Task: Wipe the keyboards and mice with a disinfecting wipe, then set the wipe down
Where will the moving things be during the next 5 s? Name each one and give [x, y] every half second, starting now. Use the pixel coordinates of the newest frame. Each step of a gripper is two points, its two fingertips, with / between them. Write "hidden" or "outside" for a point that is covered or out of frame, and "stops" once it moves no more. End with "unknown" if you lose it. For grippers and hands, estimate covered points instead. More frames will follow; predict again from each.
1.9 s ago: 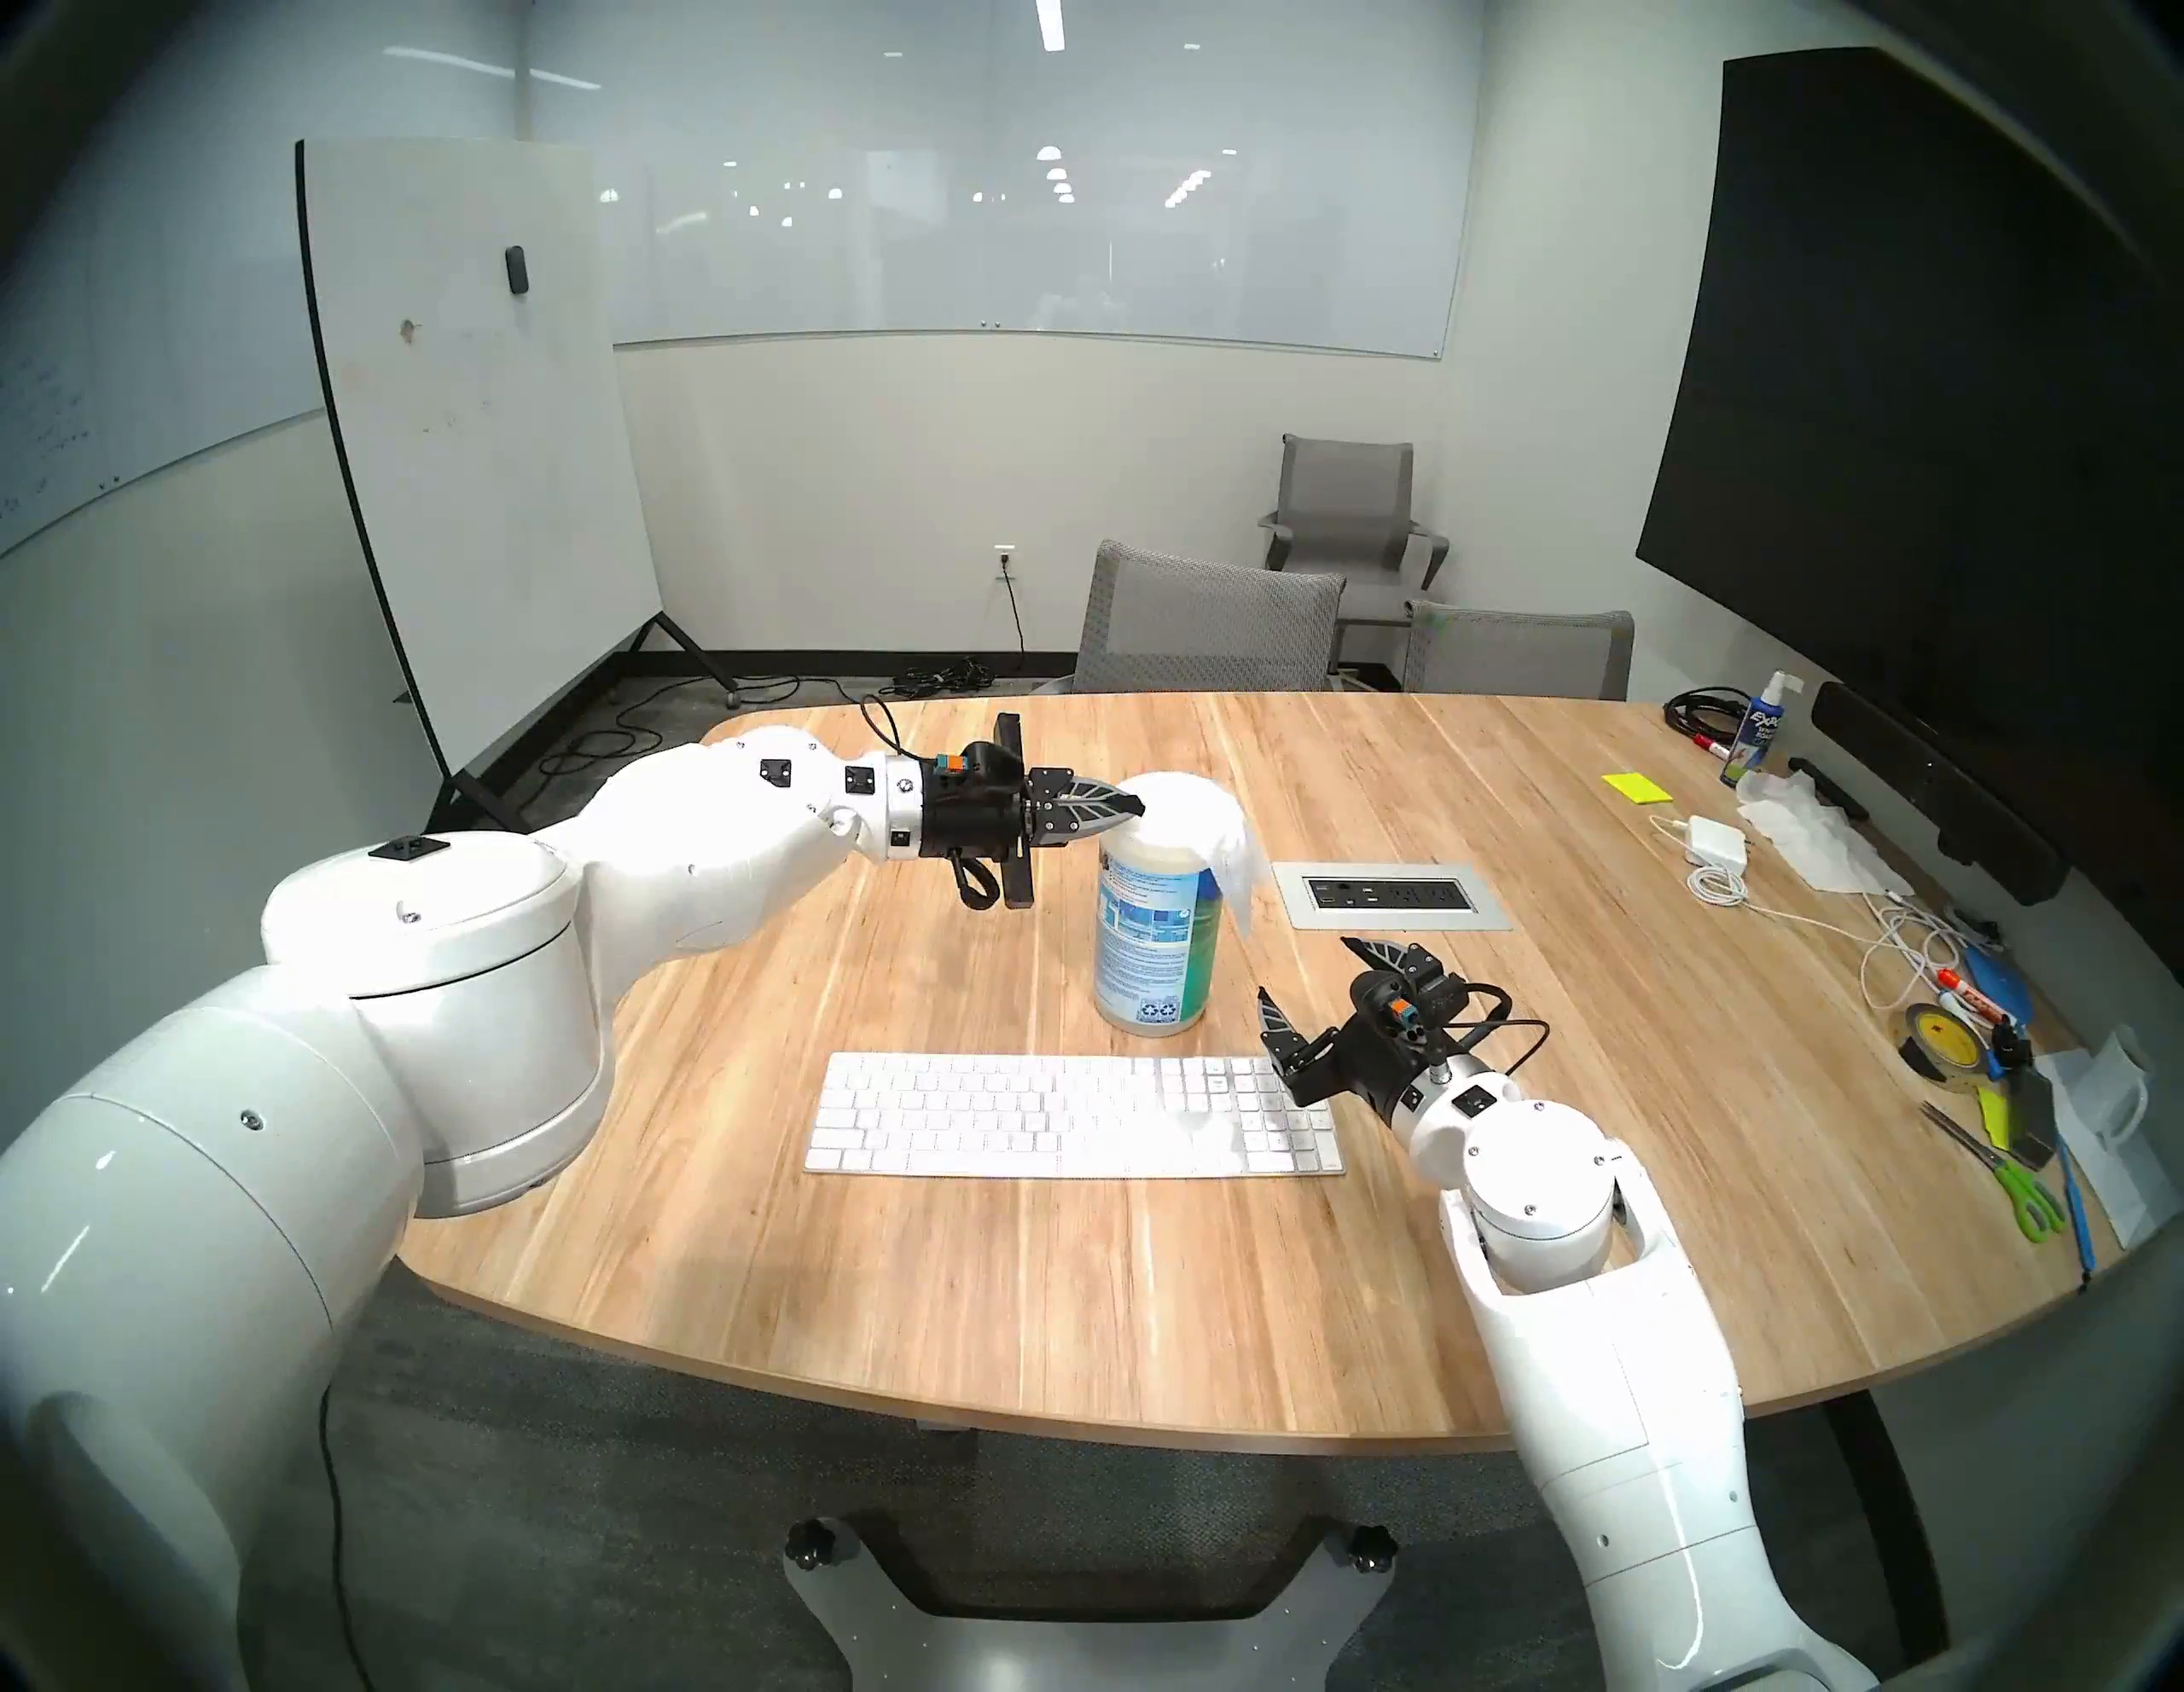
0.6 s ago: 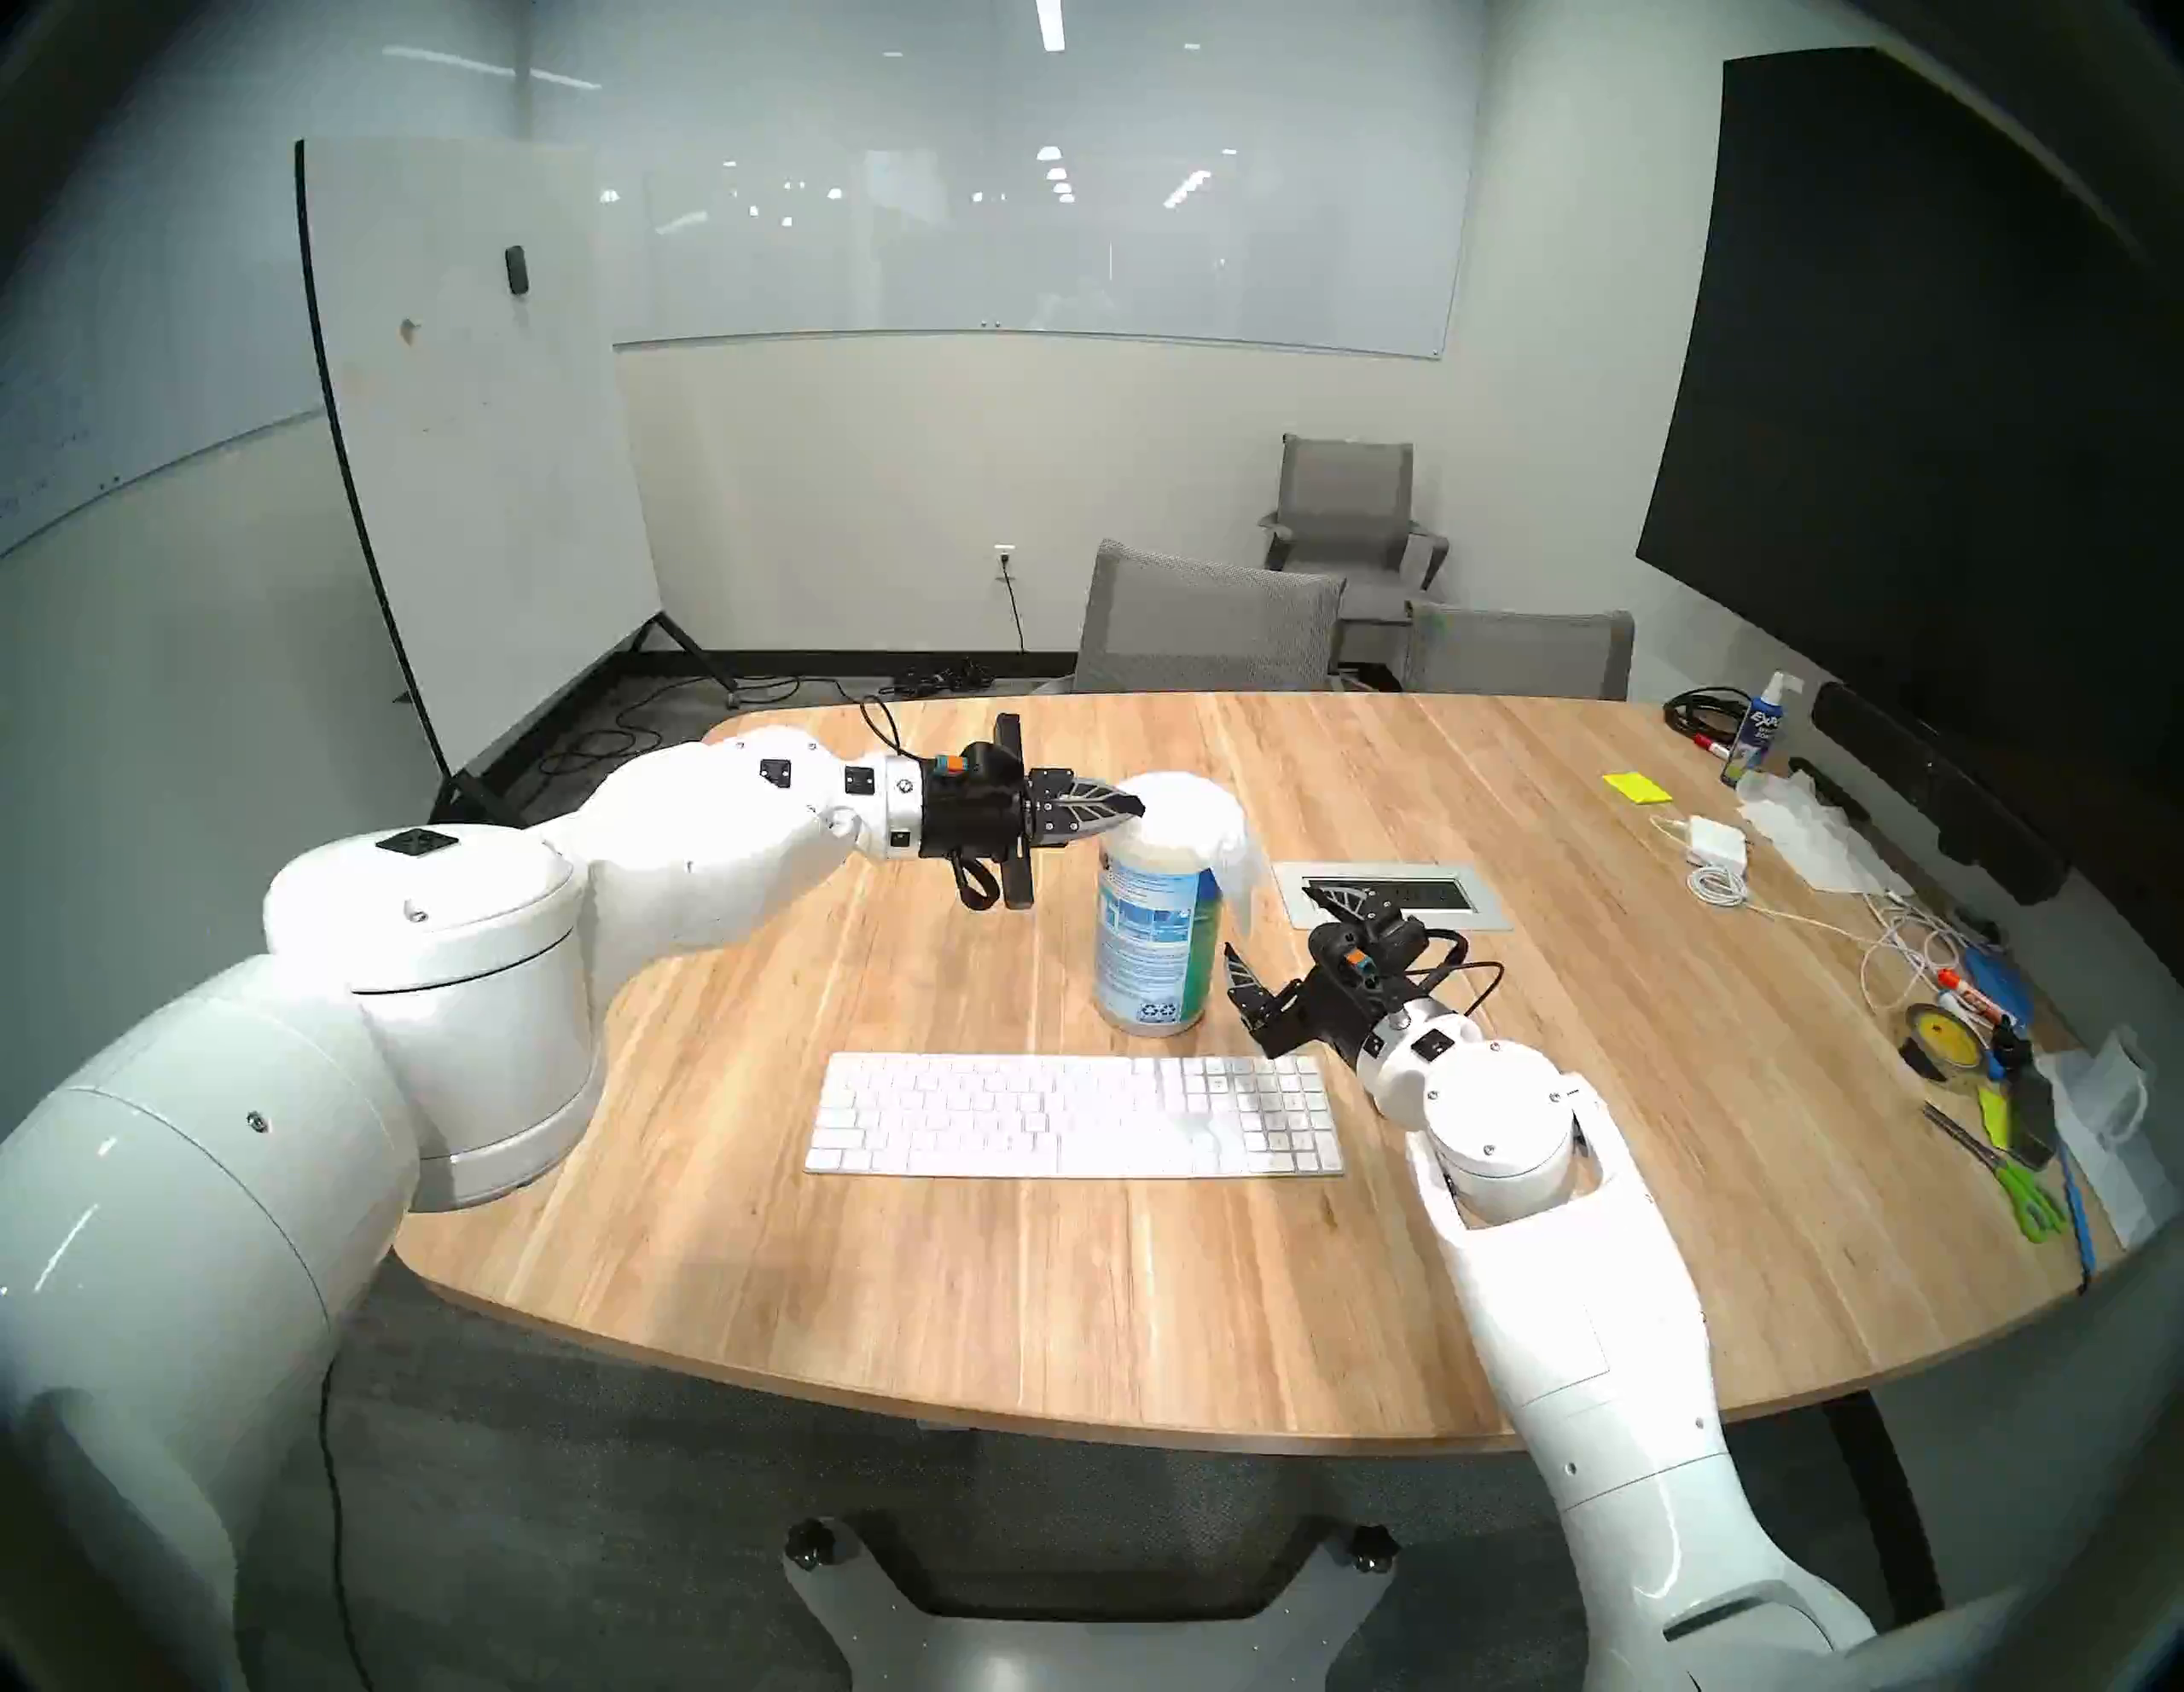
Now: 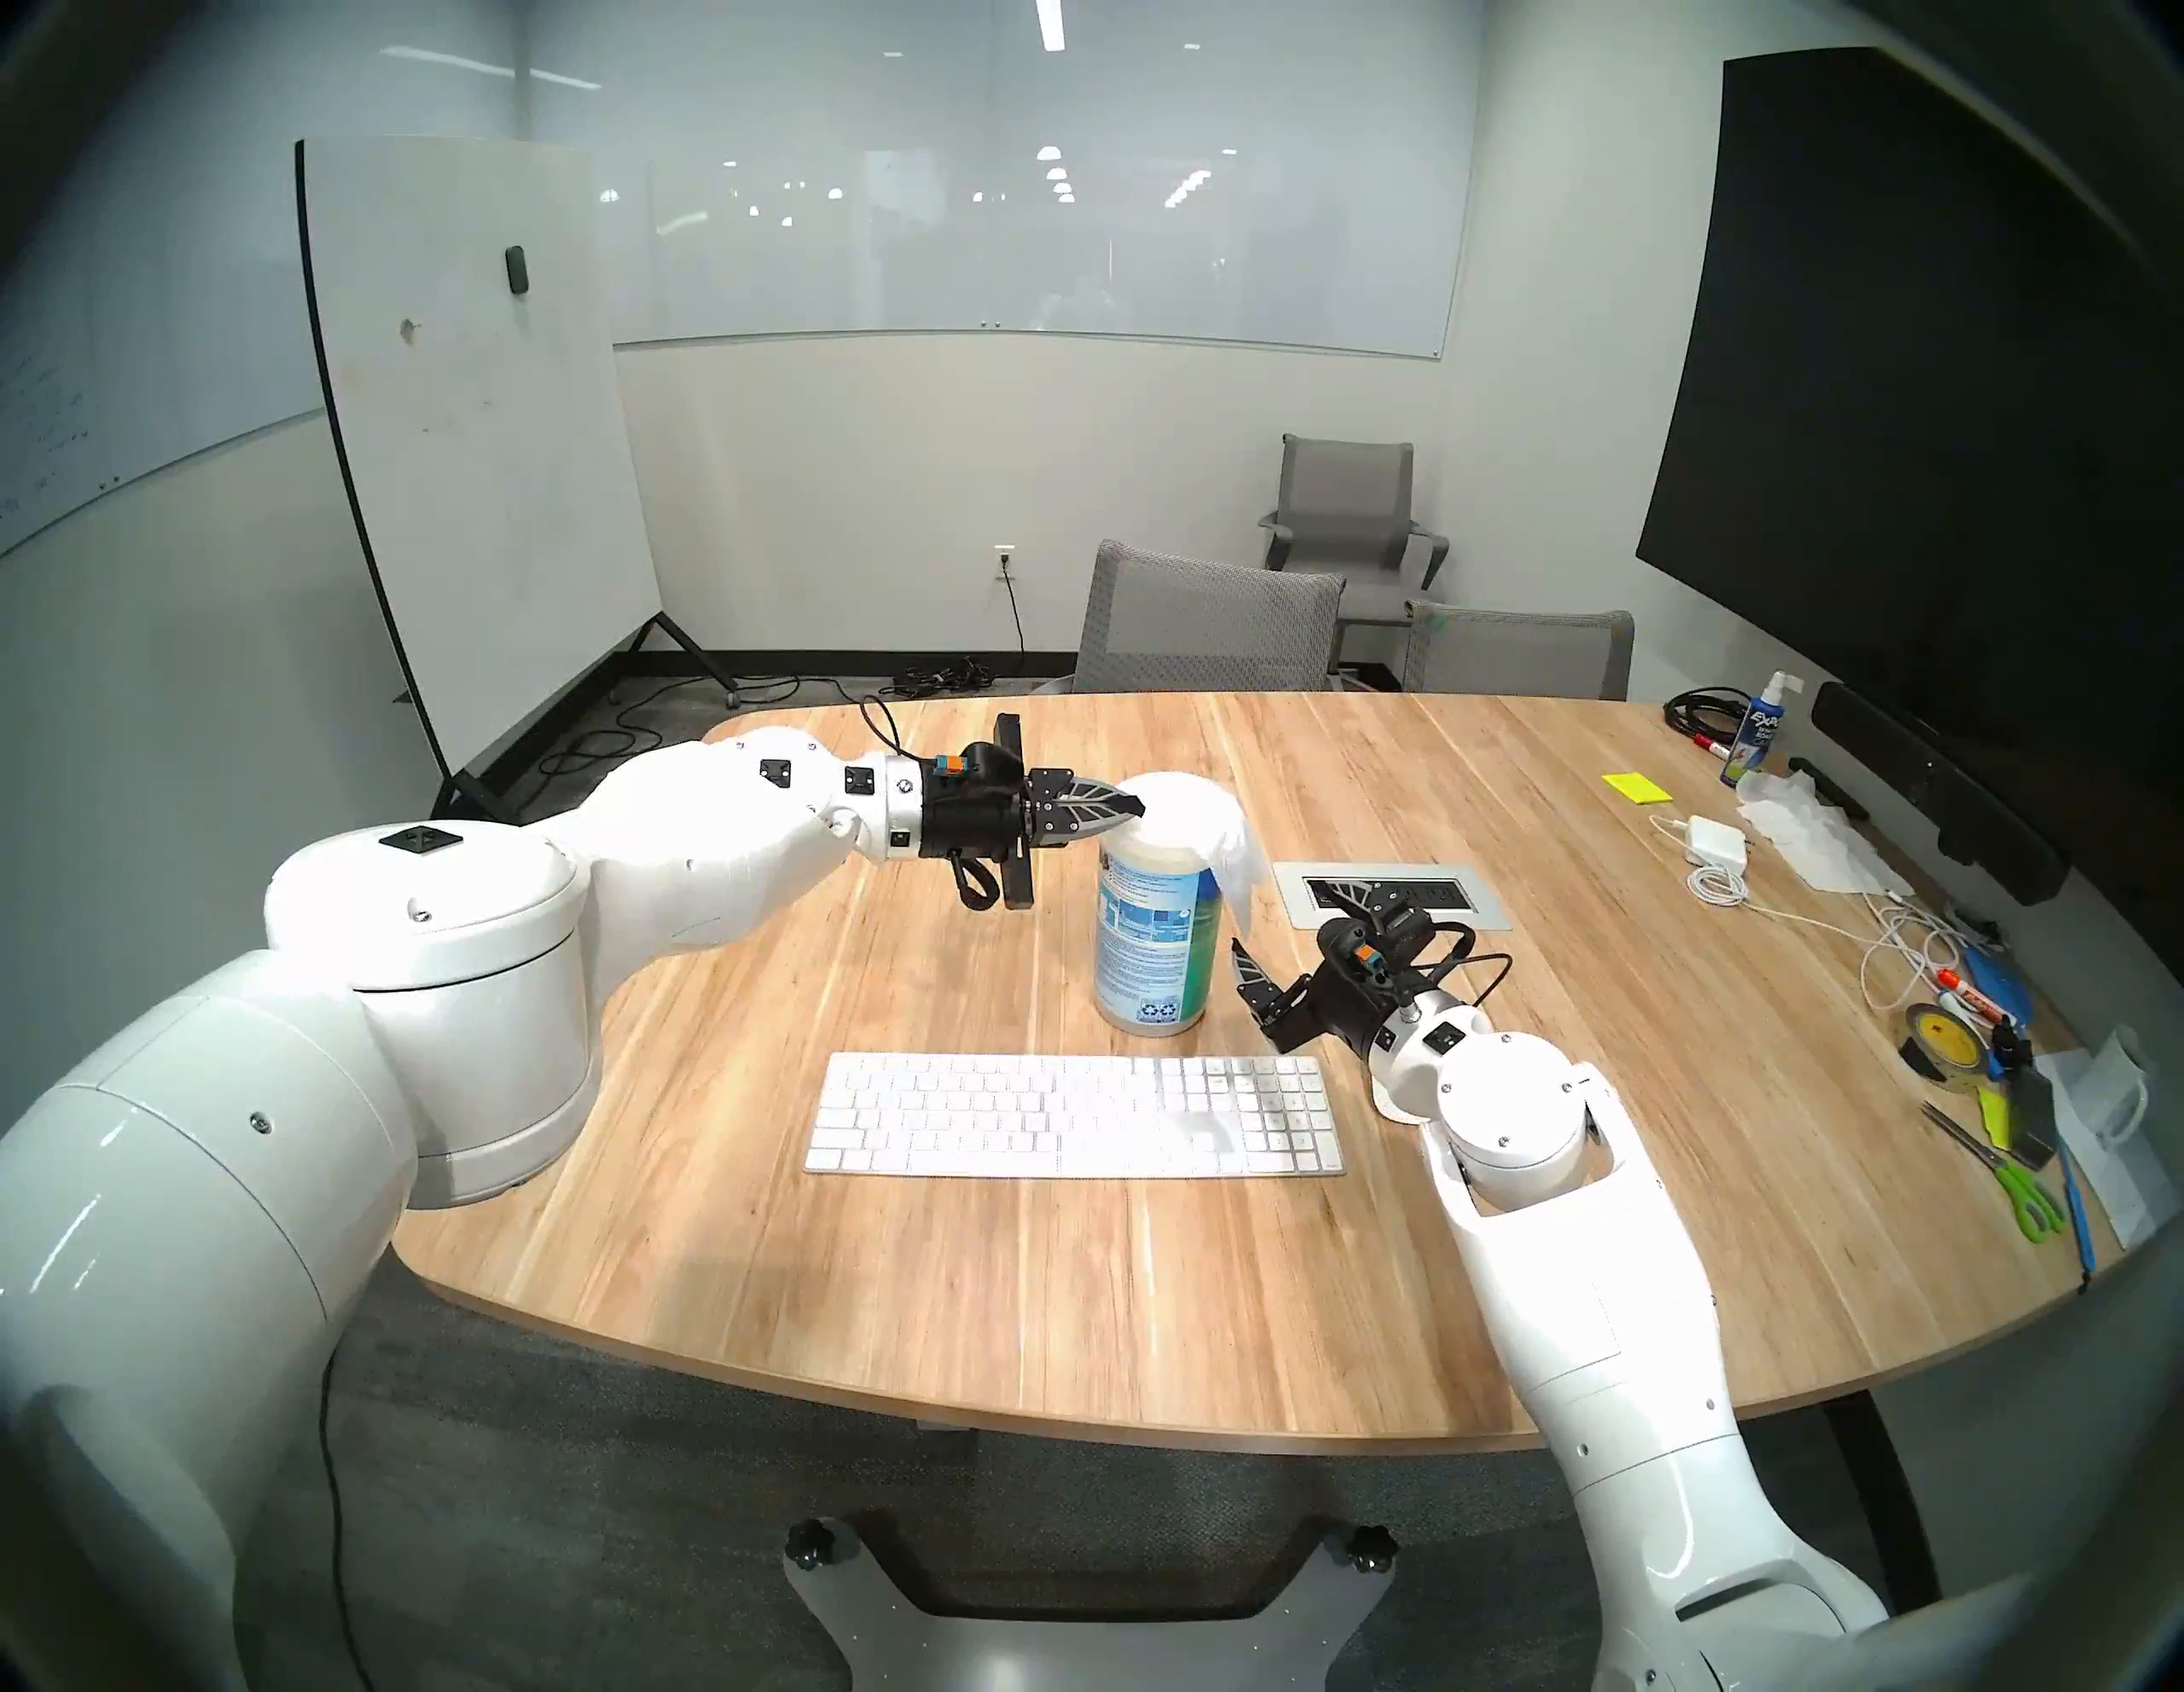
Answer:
white disinfecting wipe: [1225, 846] [1225, 846] [1222, 844] [1219, 843] [1228, 839] [1241, 835] [1260, 834] [1289, 852] [1329, 909] [1386, 989] [1338, 994]
robot's right gripper: [1312, 886]/[1237, 942] [1299, 884]/[1225, 942] [1277, 867]/[1203, 926] [1272, 858]/[1198, 917] [1235, 876]/[1229, 881] [1287, 860]/[1283, 862] [1338, 874]/[1334, 876] [1382, 865]/[1378, 867] [1407, 914]/[1404, 916] stops

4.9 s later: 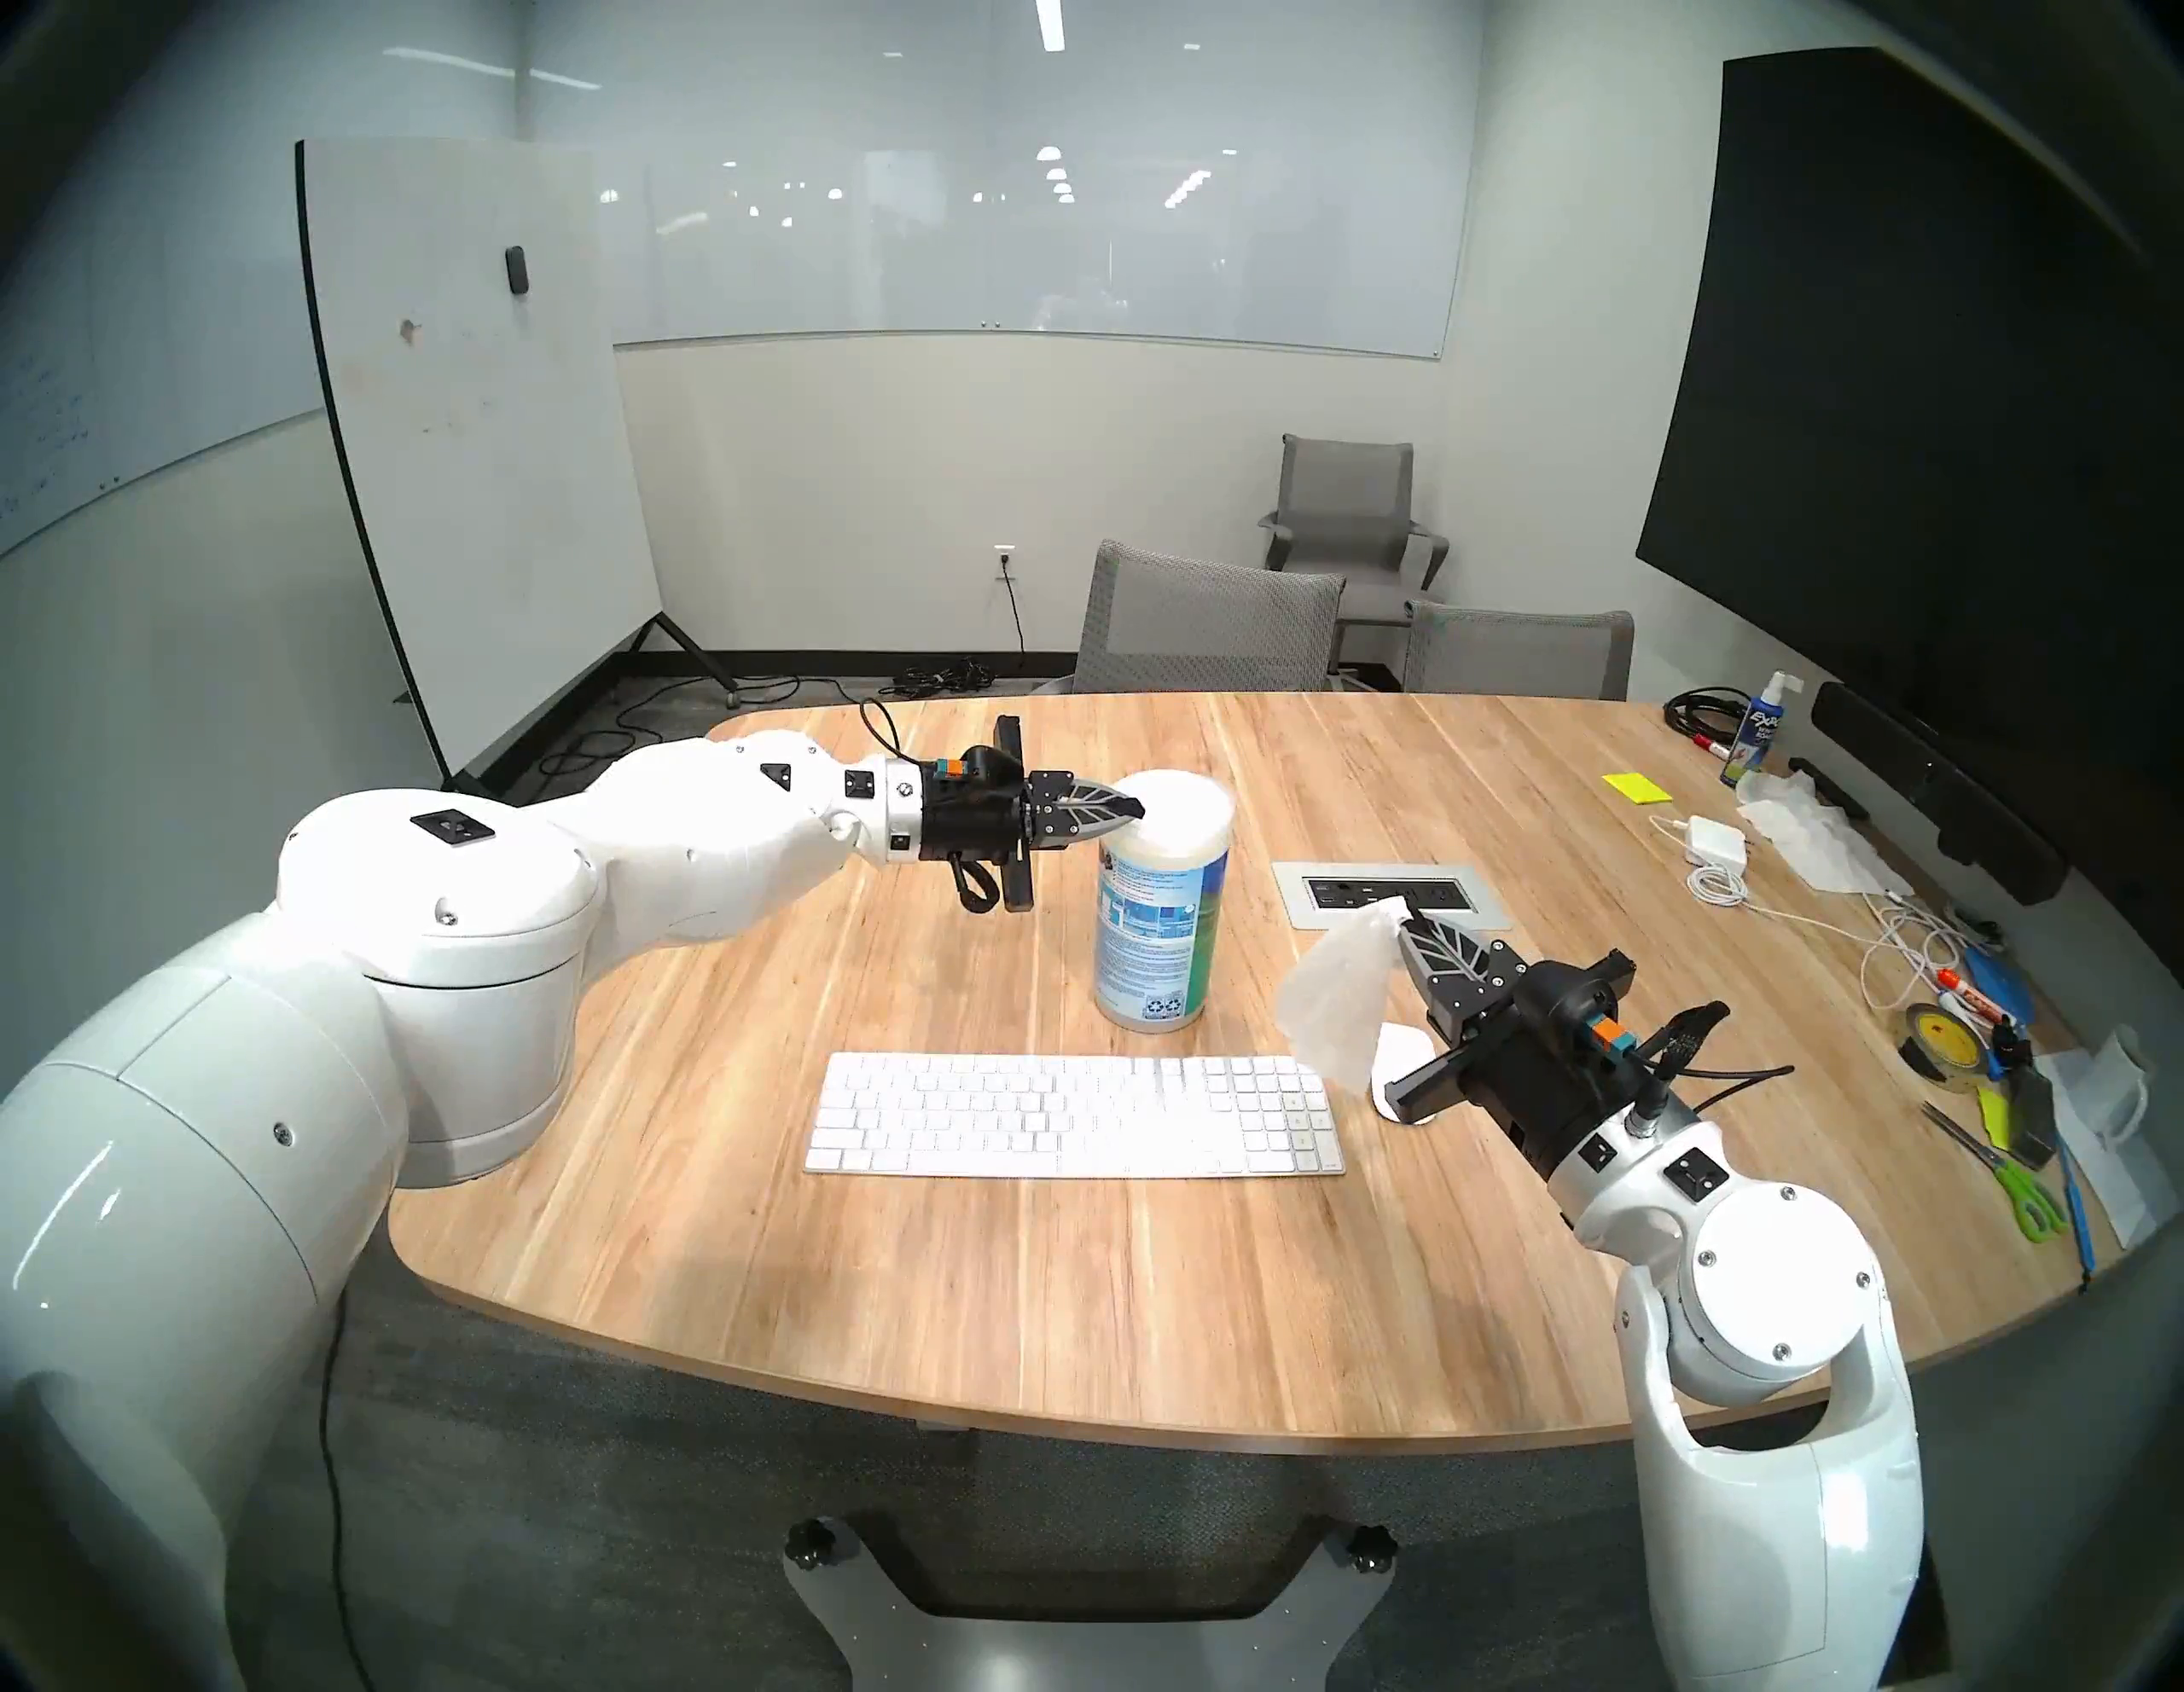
white disinfecting wipe: [1341, 993] [1327, 999] [1338, 996] [1332, 1004] [1335, 1010] [1370, 1012] [1406, 1013] [1407, 1014] [1409, 1016] [1403, 1024] [1389, 1044]
robot's left gripper: [1142, 806]/[1143, 809] [1142, 803]/[1142, 807] [1140, 787]/[1146, 823] [1141, 784]/[1160, 878] [1154, 789]/[1179, 880] [1080, 685]/[1122, 768] [985, 590]/[1034, 670] [982, 597]/[1036, 670] [961, 629]/[1018, 697] [957, 593]/[1017, 662] [950, 584]/[1011, 653]
robot's right gripper: [1403, 916]/[1399, 918] [1386, 919]/[1382, 922] [1393, 918]/[1389, 921] [1391, 914]/[1387, 917] [1379, 930]/[1375, 932] [1427, 935]/[1422, 937] [1462, 934]/[1458, 936] [1470, 936]/[1466, 939] [1481, 944]/[1477, 946] [1473, 949]/[1469, 952] [1447, 965]/[1442, 968]

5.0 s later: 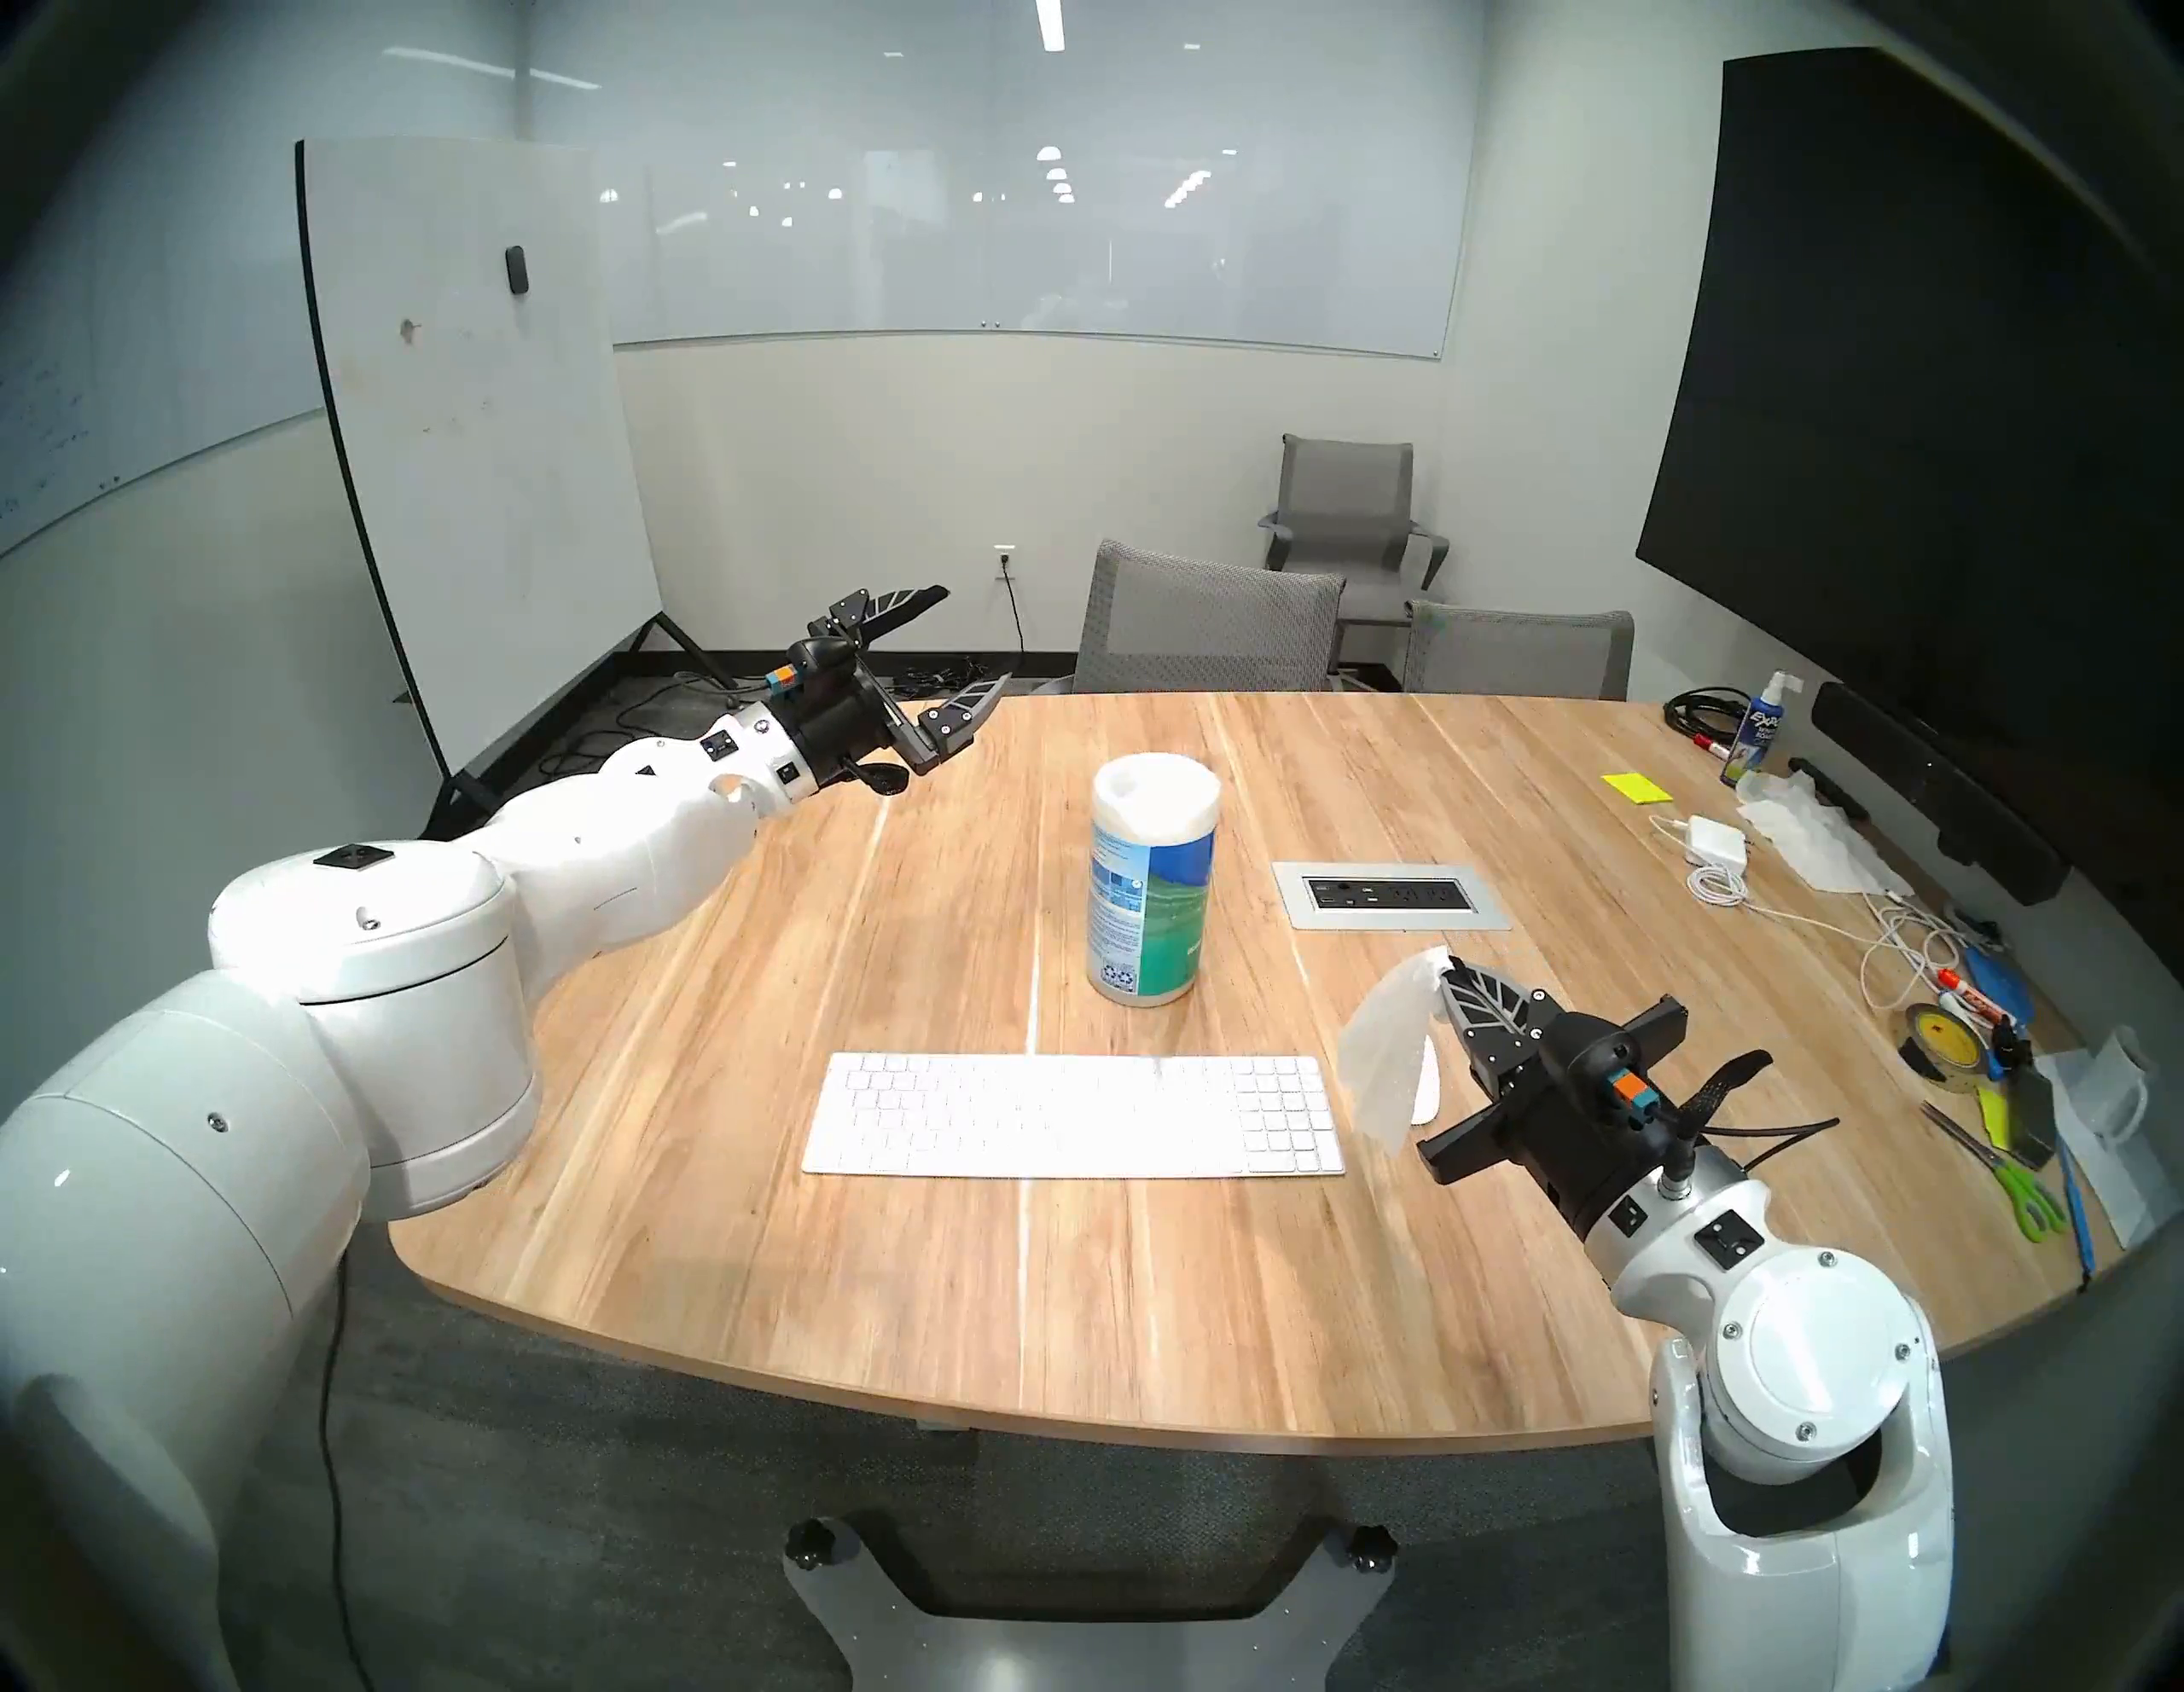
white disinfecting wipe: [1389, 1044] [1372, 1055] [1358, 1057] [1351, 1054] [1331, 1057] [1317, 1063] [1344, 1083] [1338, 1088] [1321, 1099] [1301, 1105] [1294, 1108]
robot's left gripper: [950, 584]/[1011, 653] [929, 603]/[985, 678] [883, 595]/[943, 666] [844, 642]/[905, 709] [821, 623]/[889, 683] stops
robot's right gripper: [1447, 965]/[1442, 968] [1428, 979]/[1423, 981] [1410, 981]/[1406, 983] [1399, 977]/[1395, 980] [1378, 978]/[1374, 981] [1367, 980]/[1363, 983] [1389, 1005]/[1385, 1008] [1384, 1011]/[1381, 1014] [1357, 1055]/[1355, 1058] [1337, 1085]/[1334, 1088] [1338, 1113]/[1336, 1116]

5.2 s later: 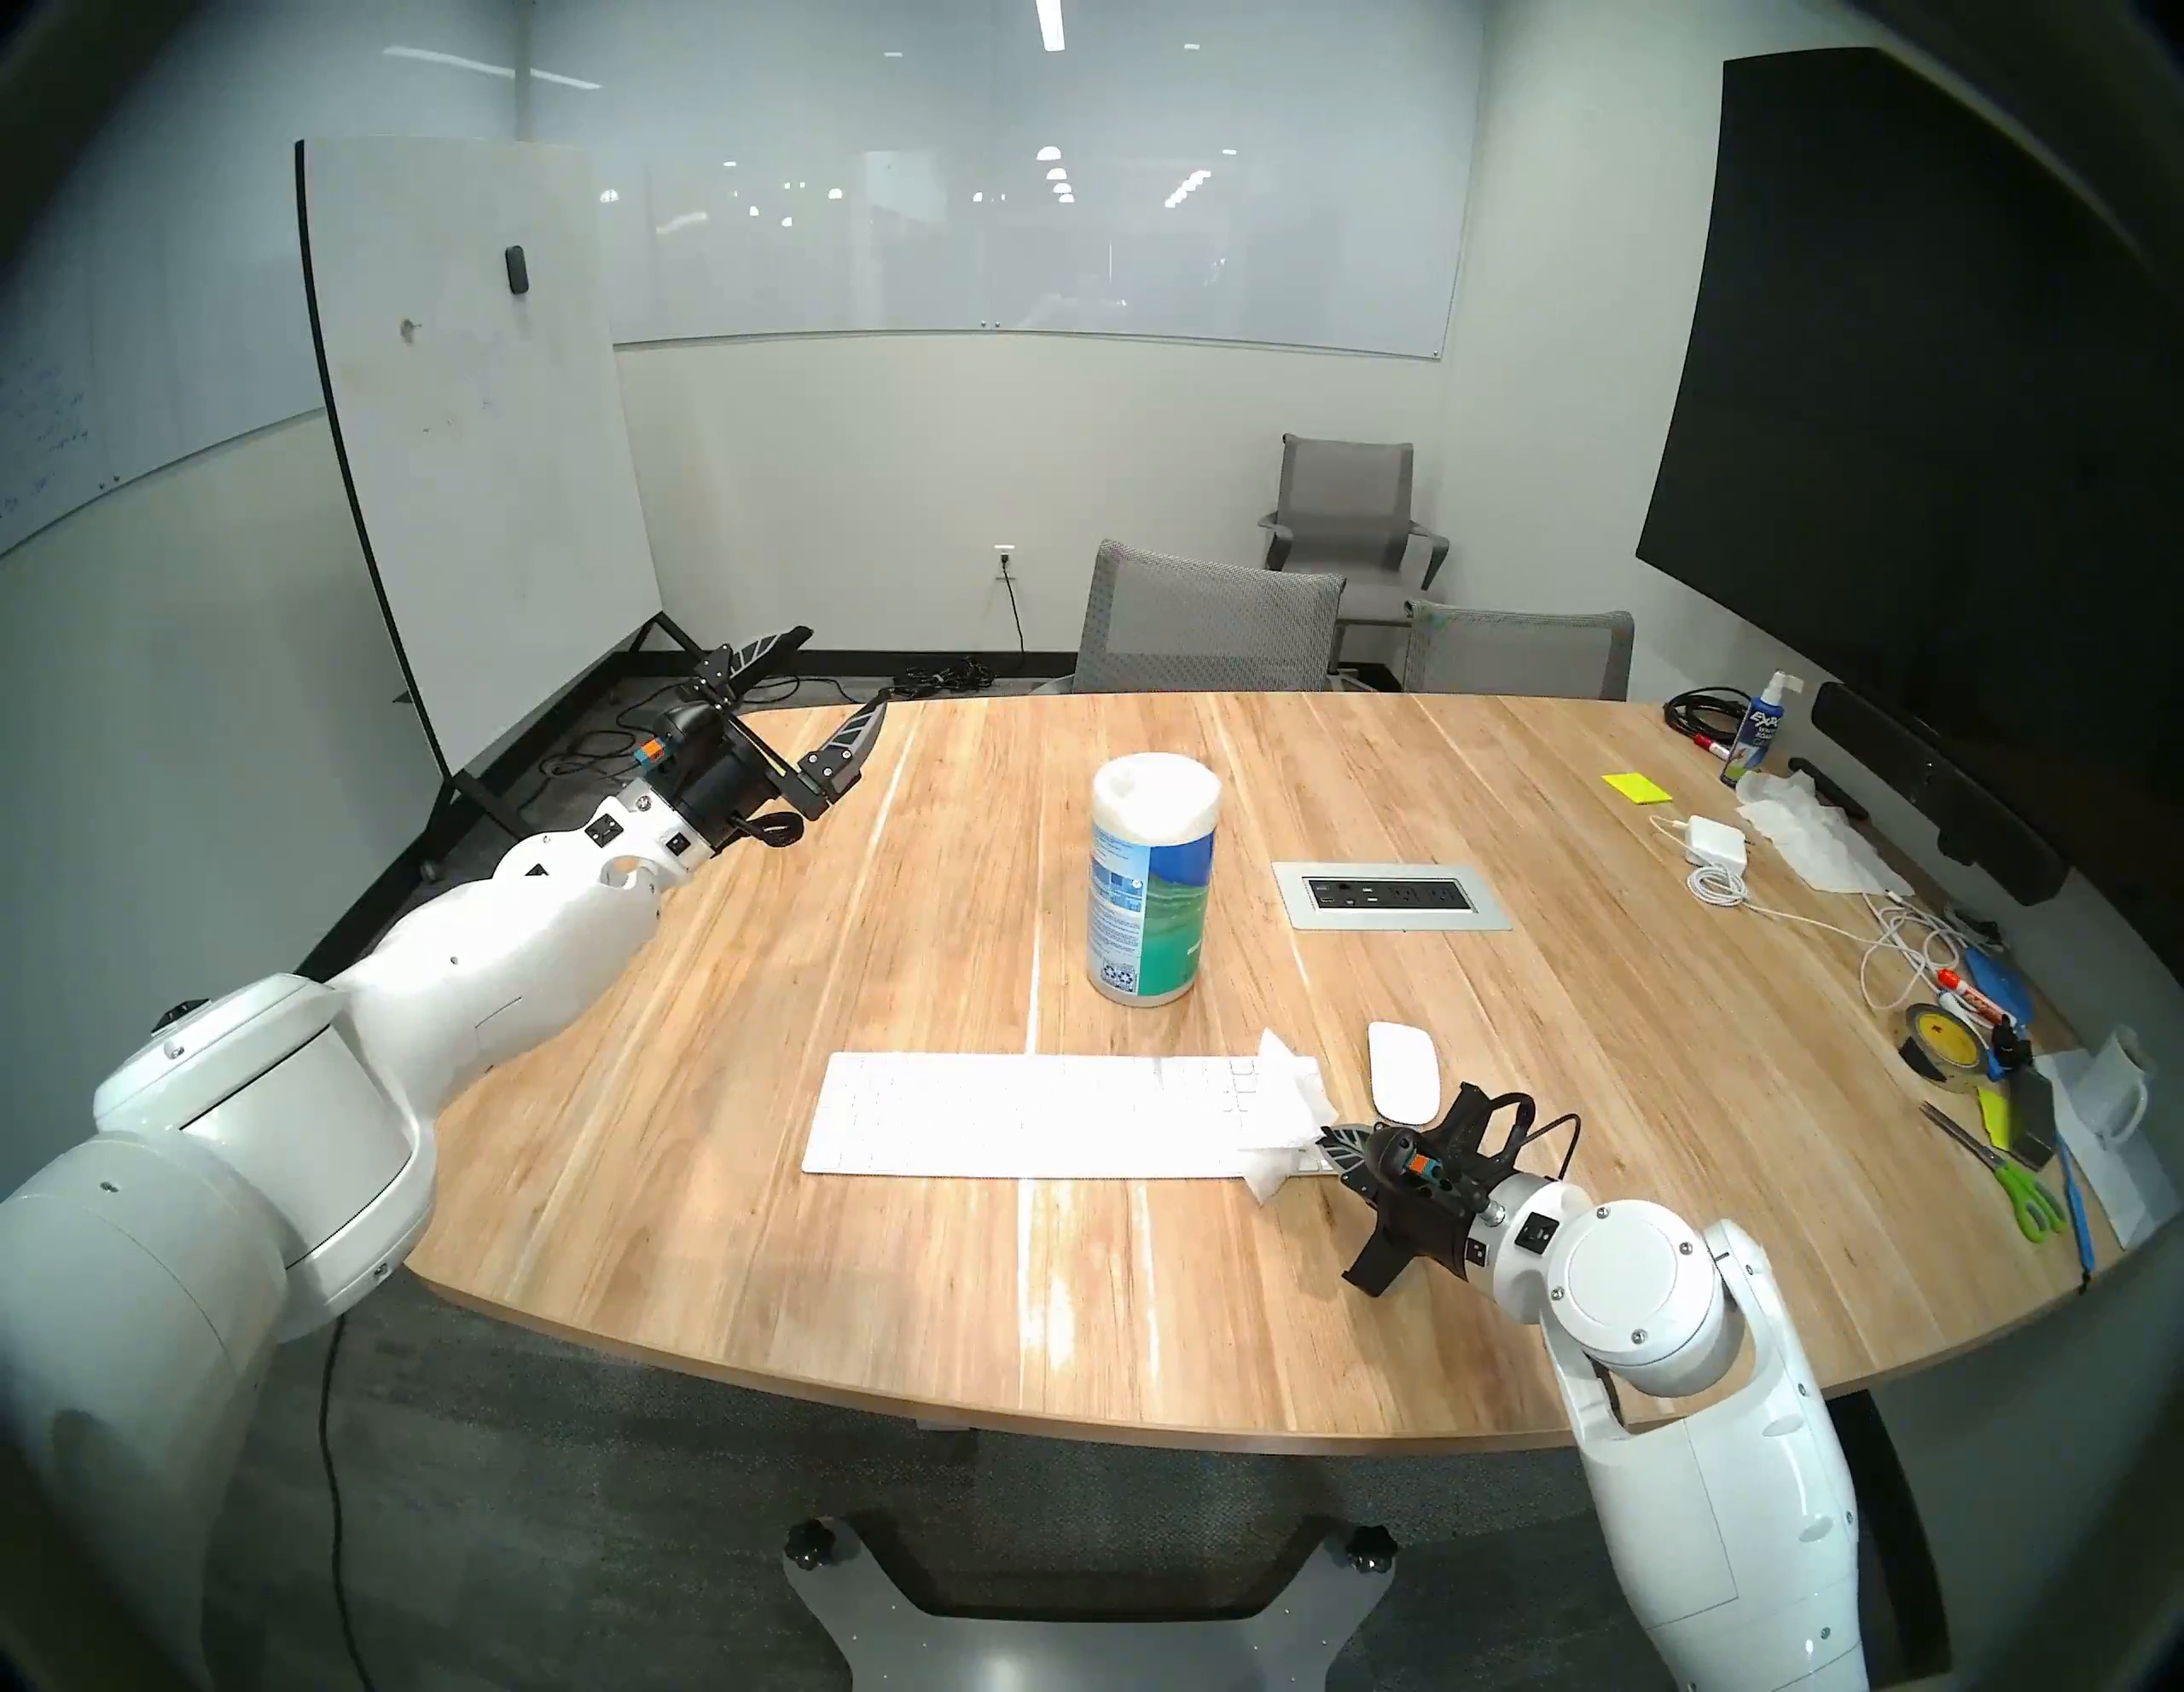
white disinfecting wipe: [1287, 1116] [1270, 1129] [1263, 1129] [1256, 1122] [1222, 1112] [1205, 1105] [1179, 1097] [1138, 1092] [1094, 1089] [1055, 1081] [1017, 1071]
robot's right gripper: [1322, 1132]/[1319, 1135] [1299, 1127]/[1297, 1130] [1290, 1126]/[1288, 1129] [1283, 1114]/[1282, 1117] [1241, 1111]/[1239, 1114] [1210, 1113]/[1208, 1116] [1158, 1113]/[1156, 1116] [1109, 1106]/[1107, 1110] [1044, 1108]/[1042, 1112] [989, 1109]/[988, 1113] [942, 1093]/[941, 1096]

